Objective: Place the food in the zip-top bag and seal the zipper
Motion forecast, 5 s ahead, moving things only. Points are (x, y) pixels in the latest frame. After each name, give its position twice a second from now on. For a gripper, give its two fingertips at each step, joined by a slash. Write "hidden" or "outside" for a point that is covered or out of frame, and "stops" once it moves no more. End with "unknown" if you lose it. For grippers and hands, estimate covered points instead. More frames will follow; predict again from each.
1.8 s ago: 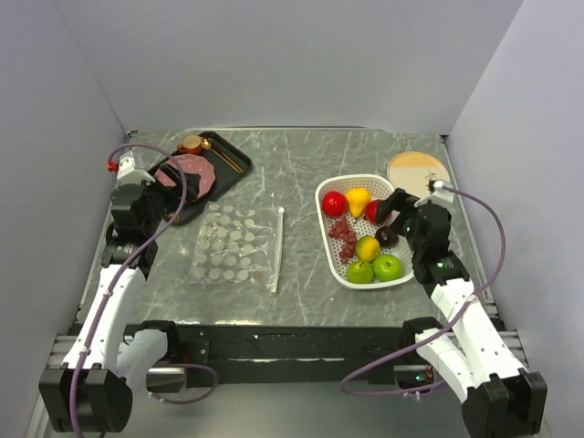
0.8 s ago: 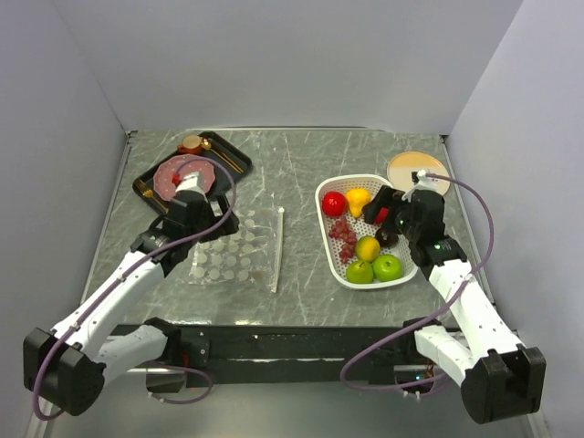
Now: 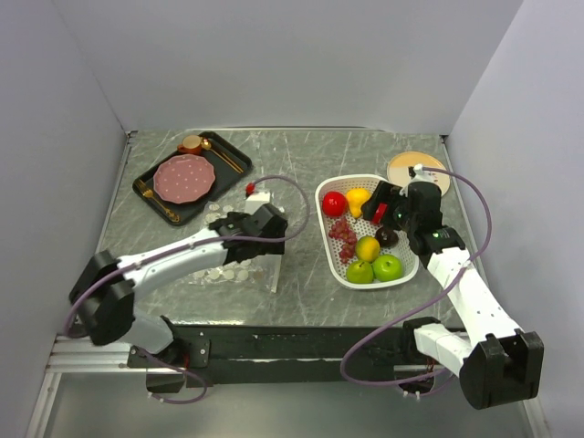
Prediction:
green pear: (360, 272) (360, 272) (360, 272) (360, 272) (360, 272) (360, 272) (360, 272) (359, 271) (356, 266) (354, 259) (353, 262)
robot's left gripper: (243, 241)/(275, 242) (256, 239)/(285, 241) (259, 248)/(284, 248) (263, 248)/(281, 248) (271, 245)/(273, 245) (272, 237)/(272, 237) (272, 235)/(272, 235) stops
robot's right gripper: (363, 206)/(390, 214) (363, 206)/(390, 215) (364, 208)/(390, 216) (364, 208)/(391, 217) (363, 209)/(389, 218) (357, 235)/(379, 242) (348, 250)/(370, 256) (350, 267)/(374, 273) (352, 262)/(365, 266) stops

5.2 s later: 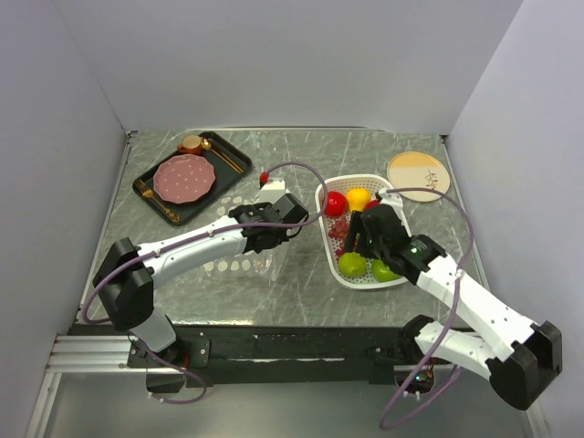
clear polka-dot zip-top bag: (244, 235) (243, 234) (242, 233) (242, 232) (242, 232) (243, 232) (245, 231) (248, 231) (248, 233) (251, 230) (256, 227)
bunch of red grapes: (342, 236) (342, 237) (344, 232) (346, 227) (346, 226) (339, 230) (325, 219) (298, 224) (288, 231) (285, 234) (271, 236)
robot's left gripper: (272, 232)/(272, 232) (269, 230)/(269, 230) (265, 224)/(265, 224) (265, 225)/(265, 225) (265, 225)/(265, 225) (268, 225)/(268, 225) (270, 225)/(270, 225) (274, 226)/(274, 226) (272, 220)/(272, 220) stops
robot's right gripper: (346, 241)/(372, 246) (342, 238)/(363, 238) (339, 234)/(357, 233) (345, 234)/(345, 234) (346, 215)/(347, 215) (341, 229)/(342, 229) (321, 209)/(321, 209) (289, 211)/(289, 212) (281, 221)/(281, 222) (278, 224)/(279, 224) (269, 219)/(281, 221)

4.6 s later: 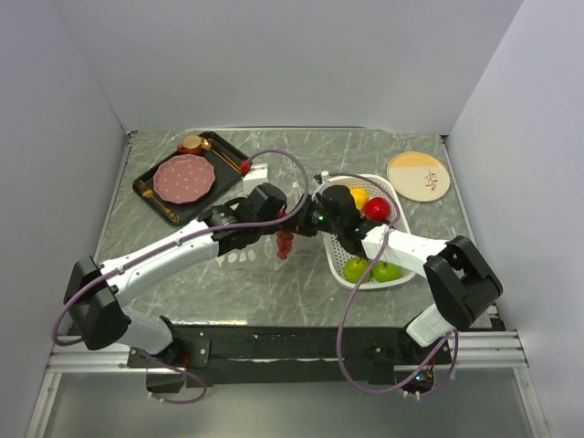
clear polka-dot zip-top bag: (252, 230) (256, 227) (260, 224) (263, 221) stops
bunch of red grapes: (285, 235) (268, 236) (252, 237) (247, 237) stops
bright red round fruit: hidden hidden (333, 204) (333, 204) (332, 204) (332, 203) (331, 203) (330, 205) (313, 206) (296, 207) (287, 207)
robot's left gripper: (272, 218)/(272, 218) (270, 217)/(270, 217) (265, 209)/(265, 209) (263, 204)/(263, 204) stops
robot's right gripper: (277, 225)/(278, 225) (268, 219)/(285, 222) (291, 198)/(310, 199) (340, 205)/(361, 211) (324, 202)/(346, 210) (323, 200)/(343, 208) (325, 200)/(341, 206) (329, 196)/(346, 202) (314, 188)/(330, 192) (288, 203)/(304, 204) (284, 206)/(301, 207)

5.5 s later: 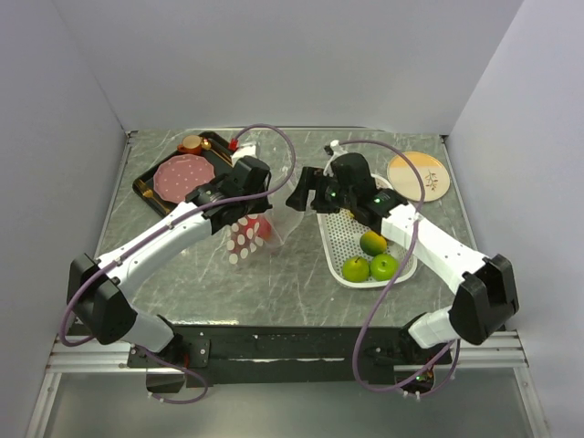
yellow pear: (354, 203) (354, 203) (354, 203) (353, 203) (352, 204) (345, 202) (324, 190) (302, 193) (287, 206) (283, 213) (275, 229)
robot's right gripper: (288, 201)/(310, 203) (341, 192)/(366, 200) (341, 189)/(366, 194) (343, 196)/(369, 197) (343, 199)/(367, 199) (338, 200)/(361, 202) (329, 176)/(352, 180) (288, 184)/(309, 186) (276, 201)/(297, 202) (274, 204)/(296, 205) (280, 196)/(306, 197)

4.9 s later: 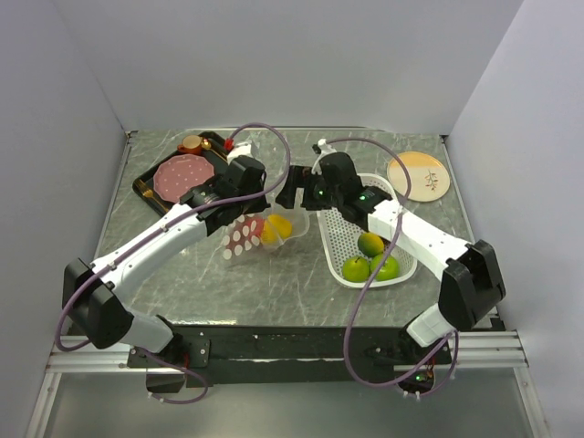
bright red round fruit: (255, 228) (257, 228) (262, 230) (264, 230) (264, 230) (264, 230) (265, 230) (265, 230) (267, 228) (267, 226) (266, 223)
dark red apple: hidden (375, 212) (375, 211) (373, 207) (371, 203) (367, 200) (362, 201) (354, 185) (321, 198) (301, 201) (287, 196)
robot's left gripper: (263, 199)/(263, 199) (248, 190)/(248, 190) (258, 202)/(258, 202) (260, 204)/(260, 204) (260, 204)/(260, 204) (260, 204)/(260, 204) (261, 205)/(261, 205) (263, 205)/(263, 205) (268, 202)/(268, 202) stops
robot's right gripper: (277, 199)/(303, 200) (337, 183)/(366, 191) (359, 204)/(387, 212) (357, 204)/(384, 212) (356, 199)/(383, 207) (355, 198)/(378, 203) (350, 198)/(373, 204) (344, 183)/(366, 190) (304, 201)/(325, 202) (284, 205)/(305, 207) (275, 195)/(296, 198)

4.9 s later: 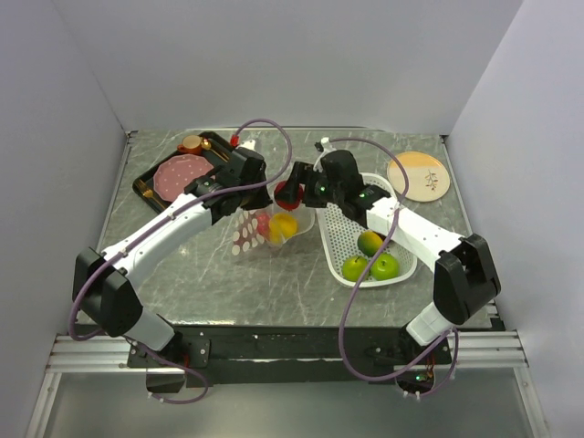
clear polka-dot zip-top bag: (267, 221) (266, 218) (259, 208) (261, 218) (262, 222) stops
bunch of red grapes: (248, 233) (246, 231) (240, 223) (241, 226) stops
bright red round fruit: (266, 224) (265, 223) (255, 219) (257, 223) stops
yellow pear: (282, 227) (281, 227) (269, 225) (272, 232) (274, 235) stops
dark red apple: (288, 195) (275, 198) (263, 196) (268, 204) (270, 208) stops
green-orange mango: (370, 244) (370, 244) (370, 244) (370, 244) (366, 242) (360, 239) (355, 238) (355, 238) (354, 232) (331, 212) (299, 213)
robot's left gripper: (269, 199)/(269, 199) (267, 197)/(267, 197) (248, 179)/(248, 179) (263, 198)/(263, 198) (265, 198)/(265, 198) (266, 199)/(266, 199) (266, 199)/(266, 199) (266, 199)/(266, 199) (266, 199)/(266, 199) (267, 199)/(267, 199) (271, 198)/(271, 198)
robot's right gripper: (276, 196)/(297, 199) (274, 196)/(297, 198) (331, 182)/(358, 189) (353, 228)/(381, 239) (355, 236)/(381, 249) (350, 231)/(373, 242) (343, 231)/(368, 241) (343, 234)/(367, 243) (343, 233)/(365, 241) (324, 204)/(345, 211) (288, 211)/(308, 215)

